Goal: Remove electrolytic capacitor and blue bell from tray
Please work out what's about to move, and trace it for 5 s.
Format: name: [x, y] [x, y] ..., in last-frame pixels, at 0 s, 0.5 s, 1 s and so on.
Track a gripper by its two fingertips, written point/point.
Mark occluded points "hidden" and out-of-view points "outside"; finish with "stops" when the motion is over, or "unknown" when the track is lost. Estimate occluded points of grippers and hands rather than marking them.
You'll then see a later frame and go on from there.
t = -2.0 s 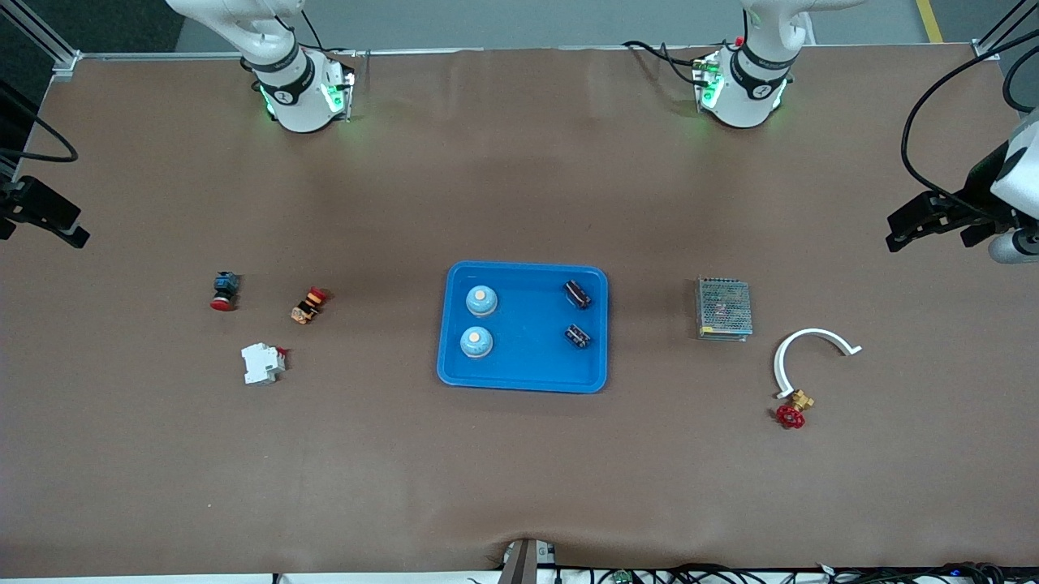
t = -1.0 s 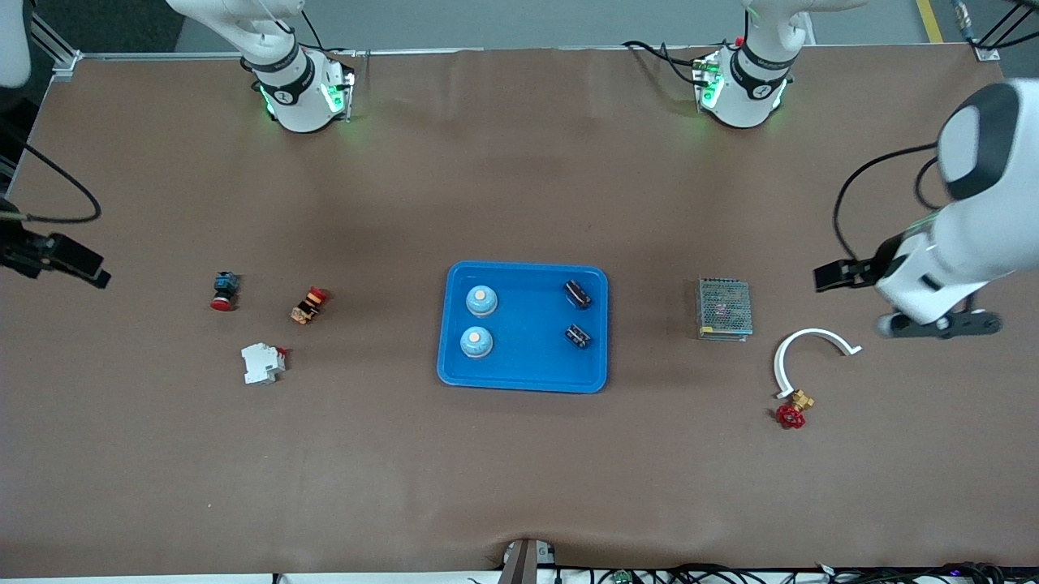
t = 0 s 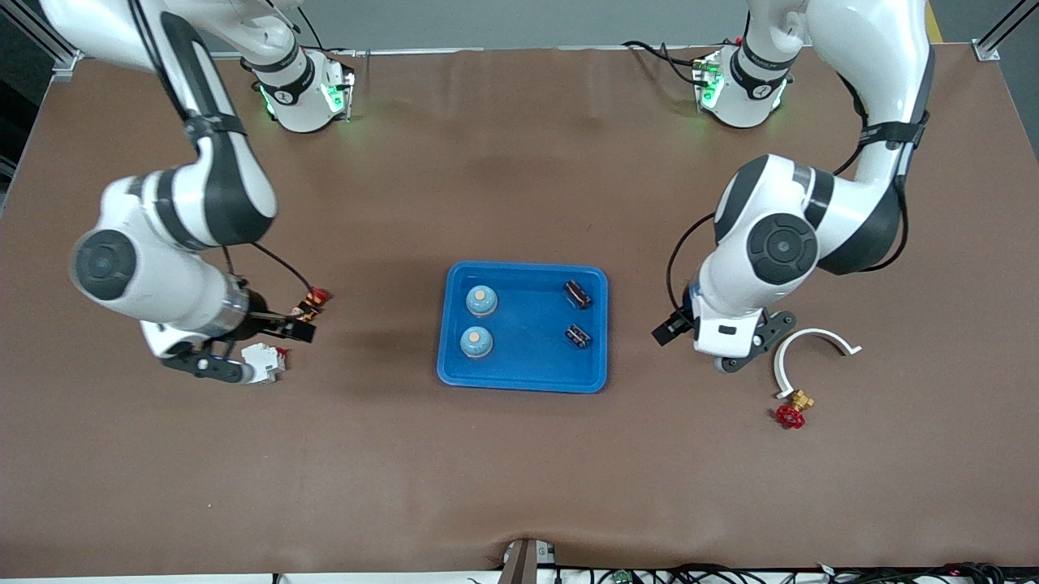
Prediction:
robot's left gripper: [667, 332]/[707, 302] [626, 339]/[660, 305] [584, 345]/[618, 315] [564, 347]/[595, 317] [568, 355]/[596, 324] [560, 353]/[588, 323] [560, 353]/[588, 323] [564, 354]/[590, 326] [573, 348]/[583, 337] [577, 352]/[586, 341] [637, 352]/[649, 340]
robot's right gripper: [260, 326]/[307, 337] [370, 309]/[412, 322] [423, 283]/[463, 297] [448, 275]/[486, 290] [456, 278]/[494, 293] [470, 286]/[506, 301] [471, 291]/[507, 307] [468, 292]/[504, 308] [469, 293]/[503, 308] [477, 299]/[502, 309] [433, 304]/[462, 310]

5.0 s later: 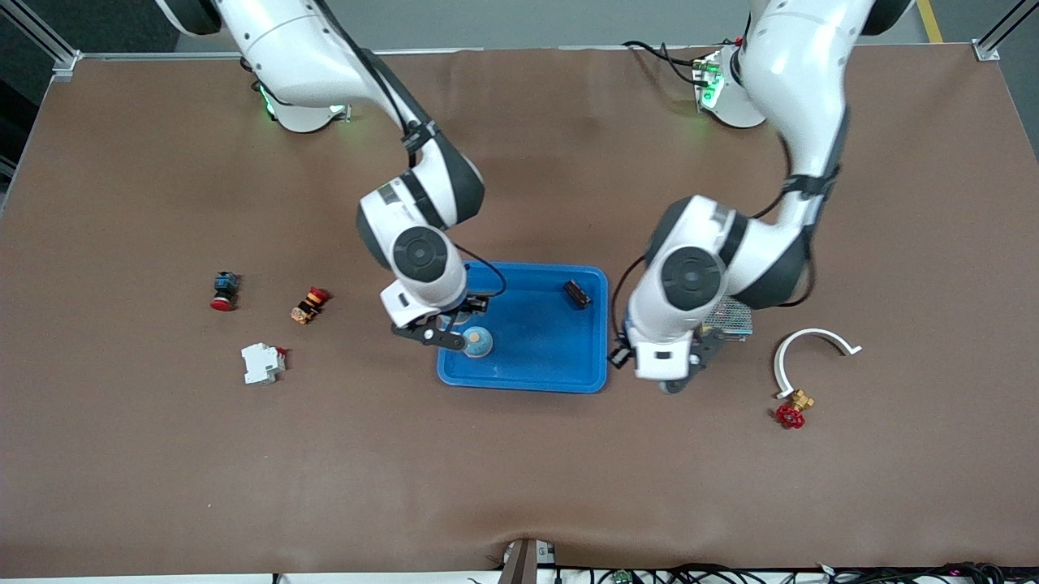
blue bell: hidden [338, 337] [309, 341] [261, 347] [212, 353] [196, 357] [200, 360] stops
black electrolytic capacitor: hidden [833, 339] [824, 329] [810, 311] [795, 293] [787, 287] [785, 288] [787, 290] [792, 294] [792, 297] hidden
robot's left gripper: [628, 352]/[640, 340] [773, 342]/[789, 332] [862, 336]/[879, 330] [868, 314]/[884, 310] [804, 299]/[819, 295] [780, 296]/[795, 293] [780, 295]/[794, 291] [781, 296]/[795, 292] [790, 298]/[804, 294] [788, 304]/[816, 295] [780, 310]/[821, 289]
robot's right gripper: [439, 302]/[468, 309] [365, 324]/[397, 323] [271, 341]/[304, 333] [208, 364]/[238, 350] [172, 358]/[200, 345] [182, 360]/[208, 347] [184, 365]/[210, 352] [181, 370]/[214, 355] [167, 381]/[207, 362] [207, 380]/[250, 372] [244, 384]/[288, 389]

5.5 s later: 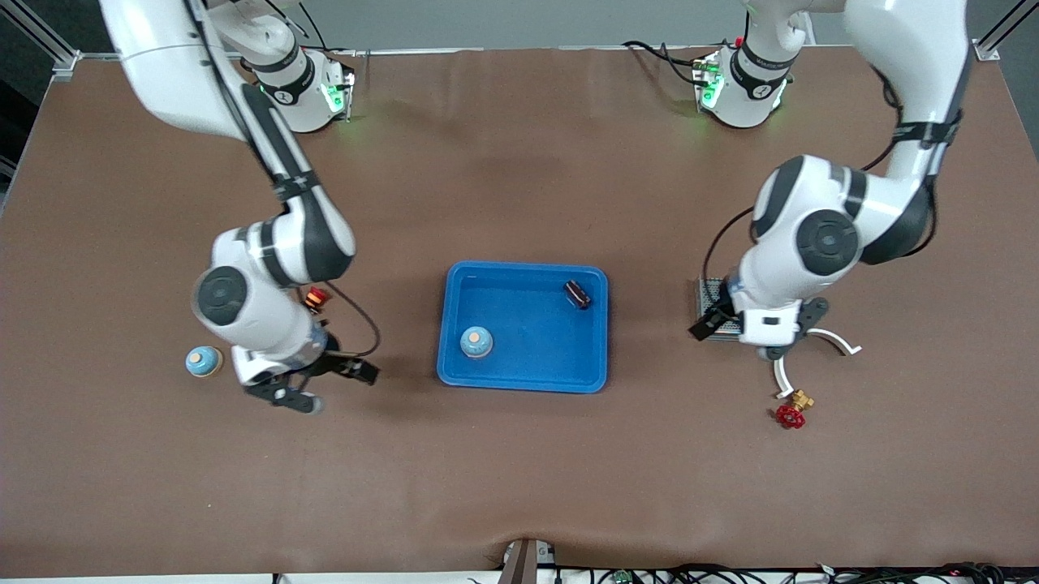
black electrolytic capacitor: [576, 294] [576, 294] [576, 294] hidden hidden hidden hidden hidden hidden [660, 344] [791, 370]
robot's left gripper: [702, 327]/[736, 295] [619, 317]/[648, 282] [575, 310]/[600, 276] [569, 319]/[593, 286] [564, 319]/[587, 286] [563, 319]/[586, 287] [568, 314]/[580, 298] [570, 318]/[577, 307] [586, 328]/[594, 316] [670, 358]/[679, 346] [800, 383]/[812, 374]
robot's right gripper: [325, 369]/[366, 381] [400, 343]/[440, 358] [435, 329]/[473, 349] [450, 331]/[486, 352] [454, 333]/[489, 355] [458, 333]/[493, 355] [461, 332]/[495, 354] [462, 331]/[496, 353] [463, 332]/[497, 353] [468, 337]/[492, 352] [458, 340]/[483, 356]

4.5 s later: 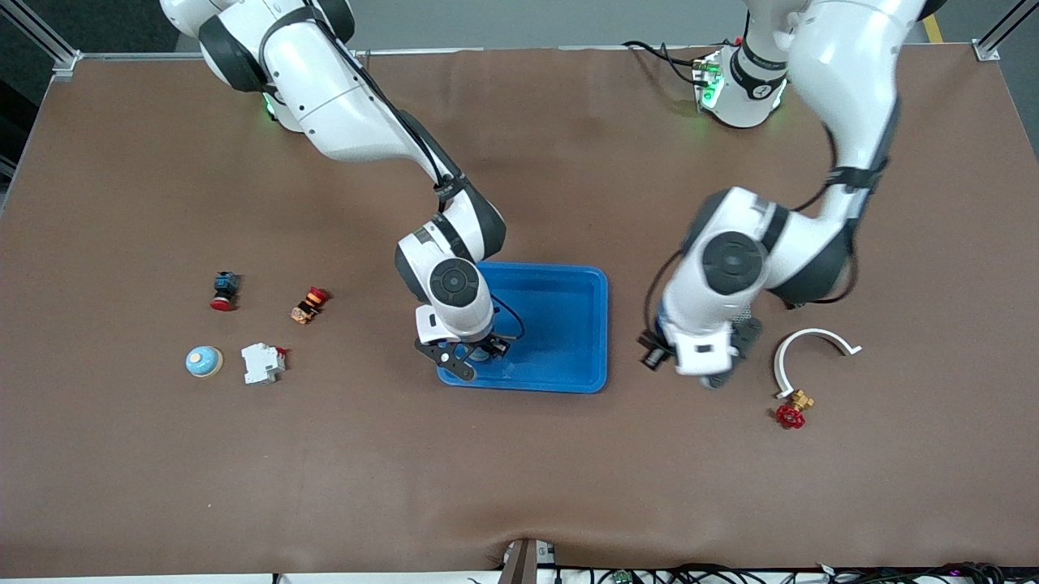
blue bell: [476, 341] [469, 349] hidden hidden [352, 378] [328, 371] [306, 366] stops
black electrolytic capacitor: [649, 342] [786, 370] [847, 376] [831, 384] stops
robot's left gripper: [660, 356]/[669, 344] [791, 383]/[803, 373] [849, 386]/[862, 381] [832, 393]/[845, 389] [842, 392]/[854, 387] [837, 391]/[850, 386] [834, 392]/[852, 385] [840, 399]/[880, 383] [906, 366]/[953, 356] [977, 290]/[1029, 283] [1006, 225]/outside
robot's right gripper: [468, 337]/[492, 352] [460, 340]/[484, 356] [422, 345]/[452, 357] [378, 361]/[411, 362] [333, 380]/[365, 375] [316, 368]/[346, 362] [290, 369]/[319, 362] [292, 366]/[322, 359] stops

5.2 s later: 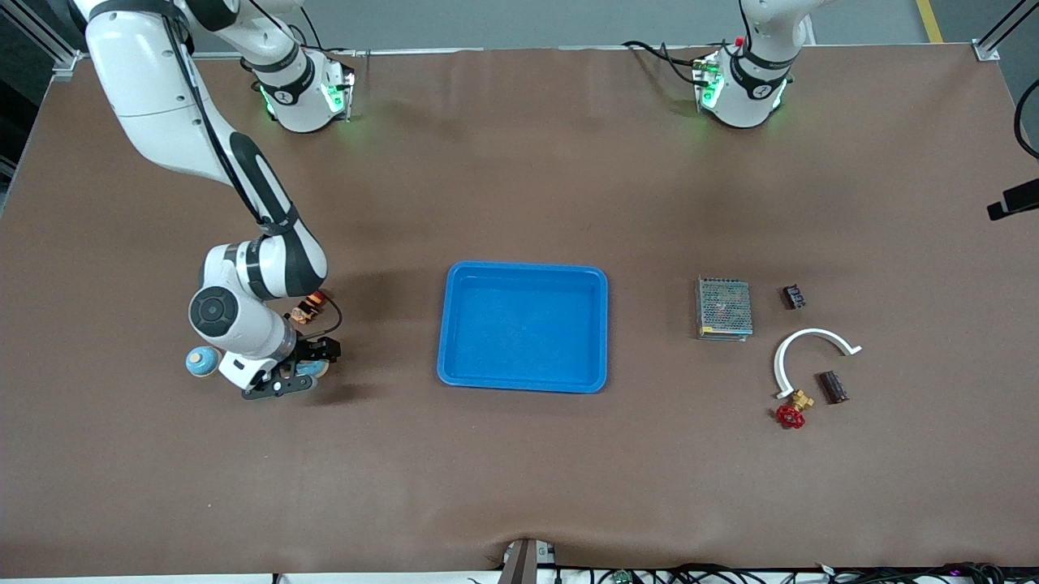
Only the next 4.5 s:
robot's left gripper: [993, 214]/outside [961, 214]/[1027, 211] [884, 230]/[950, 227] [876, 229]/[943, 225] [881, 222]/[948, 219] [897, 225]/[966, 222] [893, 233]/[962, 230] stops
robot's right gripper: [290, 366]/[331, 358] [281, 367]/[324, 359] [254, 388]/[302, 380] [196, 395]/[245, 392] [144, 377]/[198, 375] [94, 298]/[156, 296] [82, 258]/[146, 258] [48, 223]/[117, 223] outside/[70, 221] outside/[70, 221]

